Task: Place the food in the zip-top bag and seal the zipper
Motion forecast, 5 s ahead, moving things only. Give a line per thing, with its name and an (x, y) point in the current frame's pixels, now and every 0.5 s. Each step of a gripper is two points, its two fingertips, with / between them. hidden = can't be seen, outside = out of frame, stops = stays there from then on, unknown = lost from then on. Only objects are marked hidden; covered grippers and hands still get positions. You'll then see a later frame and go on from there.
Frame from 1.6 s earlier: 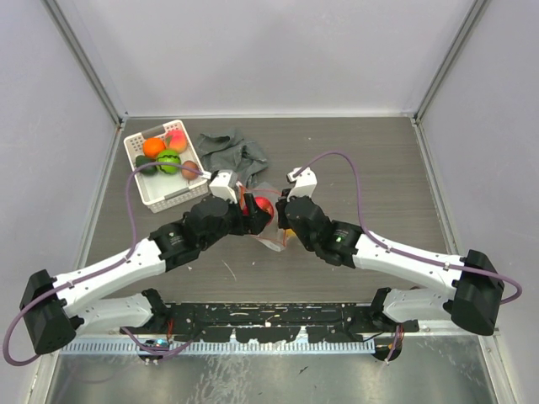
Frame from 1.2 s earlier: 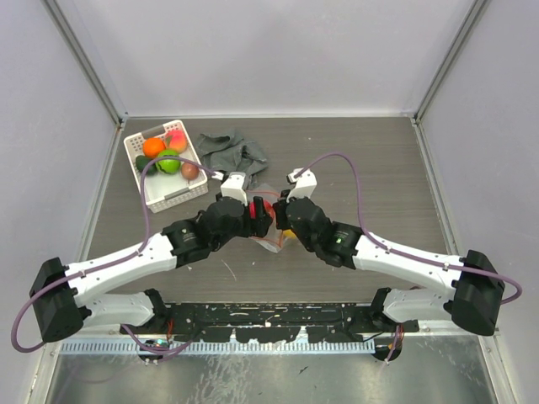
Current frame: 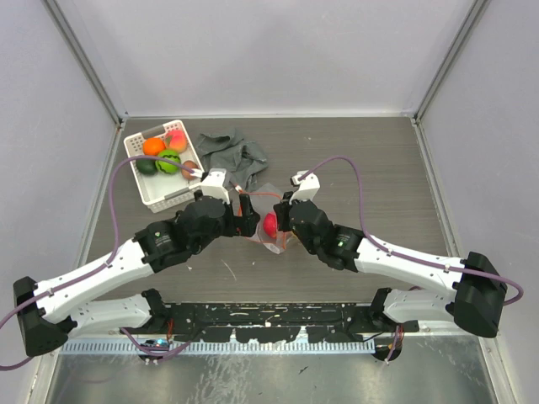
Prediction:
clear zip-top bag with orange zipper: (267, 218) (267, 218) (268, 218) (276, 212) (283, 207) (286, 208) (288, 209) (285, 213) (283, 216) (284, 211) (290, 207)
red apple: (275, 224) (275, 224) (275, 223) (276, 220) (276, 215) (282, 211) (286, 209) (281, 215) (277, 220) (278, 212) (285, 201)
yellow fruit: (292, 231) (292, 231) (292, 231) (293, 227) (294, 224) (300, 226) (304, 228) (300, 234) (296, 240) (298, 227) (304, 219)
robot's left gripper: (229, 212)/(259, 215) (233, 223)/(252, 224) (246, 224)/(247, 224) (259, 205)/(260, 206) (260, 211)/(261, 211) (264, 214)/(264, 214) (262, 213)/(263, 213) (264, 214)/(265, 214) stops
robot's right gripper: (276, 206)/(276, 206) (276, 206)/(276, 206) (279, 205)/(280, 205) (299, 196)/(300, 196) (315, 192)/(315, 192) (313, 189)/(314, 189) (315, 190)/(317, 189) (283, 205)/(299, 191) (272, 207)/(291, 185) (287, 178)/(292, 175) (307, 169)/(308, 168)

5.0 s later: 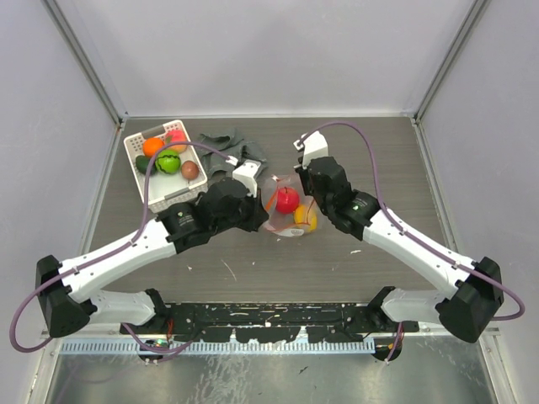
clear zip-top bag with orange zipper: (291, 206) (295, 203) (298, 201) (300, 200) (301, 199) (301, 200) (300, 200) (299, 202) stops
red apple: (286, 200) (292, 203) (296, 202) (299, 200) (300, 198) (300, 200) (301, 201) (299, 203) (298, 204) (301, 206) (298, 209)
yellow fruit: (305, 219) (308, 224) (313, 222) (316, 217) (317, 215) (318, 215) (319, 216) (318, 216) (319, 217) (320, 220) (317, 224)
small green striped watermelon: (168, 162) (168, 162) (168, 162) (168, 162) (168, 162) (168, 162) (168, 162) (168, 162) (171, 165) (184, 172) (200, 176)
robot's left gripper: (267, 215)/(268, 215) (267, 208)/(269, 209) (250, 191)/(269, 194) (201, 181)/(230, 176) (171, 184)/(196, 168) (160, 182)/(181, 163) (158, 172)/(176, 153) (160, 169)/(176, 154) (158, 171)/(176, 156) (166, 175)/(185, 160) (190, 178)/(210, 167)
robot's right gripper: (307, 169)/(309, 169) (314, 177)/(314, 176) (315, 175)/(315, 175) (317, 173)/(318, 173) (320, 171)/(321, 171) (319, 172)/(319, 171) (316, 174)/(316, 174) (313, 175)/(314, 175) (313, 177)/(313, 177) stops

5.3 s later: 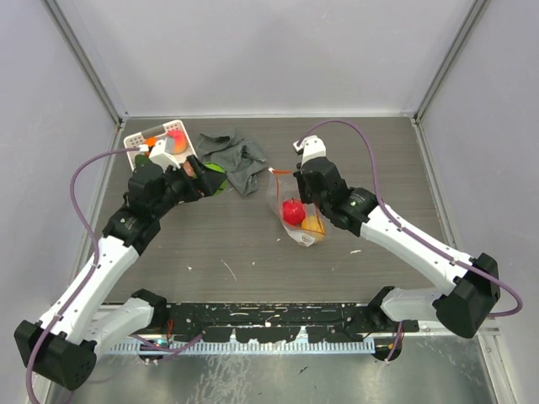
clear zip-top bag with orange zipper: (296, 206) (289, 213) (288, 215) (285, 216) (283, 217) (281, 217) (279, 216) (280, 216) (282, 215) (280, 207) (282, 209)
red apple: (293, 211) (282, 217) (281, 221) (278, 221) (275, 221) (275, 218) (275, 214) stops
yellow fruit: (312, 228) (301, 234) (300, 235) (297, 236) (294, 236) (295, 236) (295, 236) (297, 235) (299, 234) (281, 237) (288, 238)
small green striped watermelon: (212, 178) (247, 190) (275, 202) (272, 205) (268, 209) (271, 218) (275, 227) (278, 229) (280, 228) (276, 222) (280, 222)
robot's left gripper: (203, 180)/(224, 175) (240, 187)/(259, 196) (271, 192)/(288, 213) (269, 201)/(285, 222) (261, 201)/(280, 220) (254, 201)/(276, 218) (248, 200)/(273, 218) (231, 202)/(259, 212) (254, 211)/(263, 213) (255, 193)/(256, 193) (263, 195)/(263, 195)
robot's right gripper: (303, 183)/(304, 183) (291, 189)/(292, 188) (287, 192)/(288, 192) (286, 192)/(287, 192) (280, 195)/(280, 194) (277, 196)/(278, 195) (278, 195)/(278, 195) (278, 194)/(278, 194) (282, 192)/(282, 192) (306, 184)/(306, 184) (299, 188)/(307, 185)

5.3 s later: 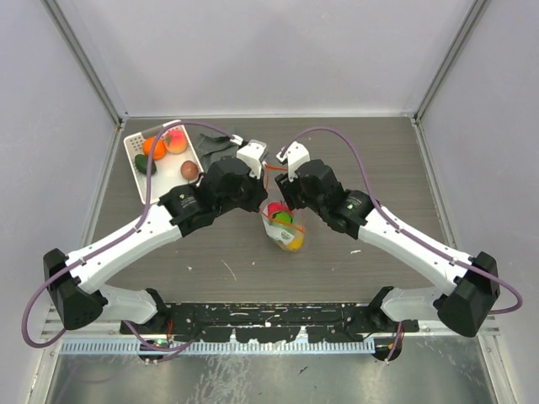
clear zip-top bag with orange zipper: (283, 210) (284, 207) (286, 197) (287, 197) (289, 198) (292, 198) (292, 200) (291, 203) stops
red apple: (279, 213) (280, 208) (286, 191) (284, 193) (289, 199) (297, 199) stops
yellow fruit: (292, 239) (292, 235) (294, 217) (289, 221) (291, 227) (301, 225) stops
small green striped watermelon: (282, 222) (283, 219) (284, 209) (282, 210) (284, 211) (289, 210) (287, 210) (284, 212) stops
robot's left gripper: (266, 194)/(267, 194) (266, 193)/(266, 194) (263, 190)/(264, 191) (265, 181)/(266, 181) (260, 176)/(268, 180) (232, 171)/(254, 177) (186, 175)/(212, 171) (173, 179)/(200, 169) (173, 179)/(194, 166) (179, 175)/(195, 164) (181, 177)/(194, 168)
robot's right gripper: (285, 192)/(299, 182) (276, 182)/(289, 171) (297, 165)/(297, 164) (309, 164)/(309, 164) (309, 170)/(309, 170) (306, 169)/(306, 169) (305, 176)/(305, 176) (305, 179)/(306, 179) (305, 180)/(305, 180) (304, 183)/(304, 183) (304, 185)/(304, 184)

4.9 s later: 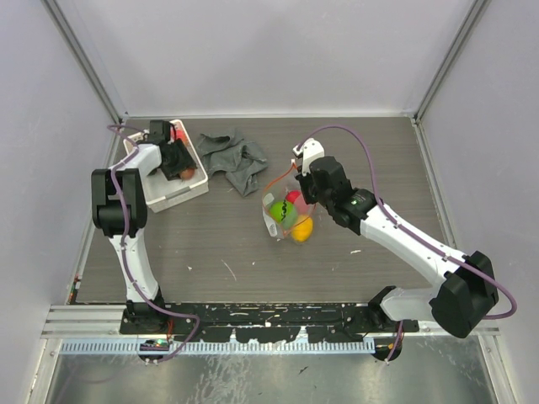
small green striped watermelon: (283, 214) (283, 214) (285, 217) (287, 219) (291, 222) (289, 222) (289, 223) (287, 224) (283, 225) stops
reddish-brown round fruit: (186, 171) (184, 174) (189, 176) (216, 179) (242, 181) (278, 199) (295, 204) (298, 208) (292, 215) (284, 220) (283, 224)
robot's left gripper: (181, 177)/(194, 168) (179, 180)/(192, 171) (184, 181)/(197, 171) (212, 180)/(226, 176) (238, 182)/(252, 186) (278, 194)/(288, 210) (295, 196)/(304, 215) (299, 201)/(307, 220) (289, 203)/(299, 219) (278, 194)/(296, 214) (262, 195)/(284, 213)
robot's right gripper: (304, 185)/(304, 184) (304, 184)/(304, 184) (300, 182)/(301, 181) (298, 184)/(299, 184) (294, 179)/(294, 179) (289, 183)/(290, 183) stops

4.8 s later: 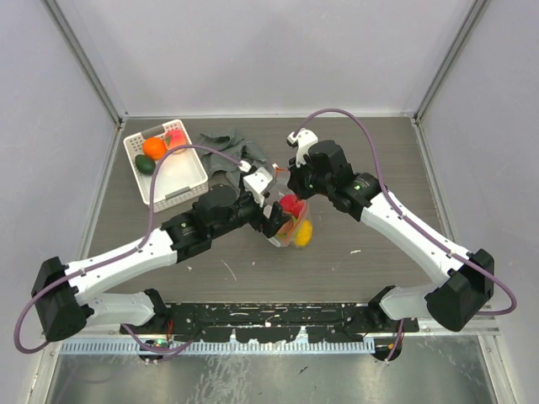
clear zip-top bag with orange zipper: (287, 210) (287, 210) (286, 209) (283, 208) (281, 206) (281, 205) (289, 199) (293, 204) (287, 203) (293, 202) (297, 195)
red apple: (292, 206) (289, 207) (289, 207) (282, 214) (282, 217) (282, 219) (284, 208) (286, 214) (282, 216) (282, 211) (287, 199)
yellow fruit: (301, 232) (301, 233) (299, 233) (292, 241) (288, 242) (287, 243) (297, 235) (303, 239) (292, 237) (302, 233) (307, 225)
small green striped watermelon: (282, 226) (282, 228) (281, 228) (280, 233) (278, 232) (277, 230) (286, 219) (289, 222) (281, 224) (285, 223) (290, 213)
reddish-brown round fruit: (283, 224) (284, 223) (281, 224) (280, 226) (286, 225) (290, 224) (302, 212) (306, 217) (301, 216) (305, 211) (312, 205)
robot's left gripper: (270, 195)/(290, 215) (247, 203)/(270, 213) (267, 214)/(268, 214) (272, 212)/(273, 212) (271, 207)/(272, 207) (274, 203)/(275, 203) (273, 199)/(274, 199) (277, 205)/(278, 205) (274, 204)/(274, 204) (278, 206)/(279, 206) (280, 197)/(281, 197)
robot's right gripper: (289, 185)/(289, 185) (289, 184)/(289, 184) (289, 184)/(290, 183) (287, 183)/(299, 178) (298, 193)/(313, 189) (292, 213)/(301, 211) (313, 196)/(314, 196) (316, 200)/(317, 200) (315, 196)/(316, 196) (323, 193)/(323, 193) (329, 183)/(329, 183)

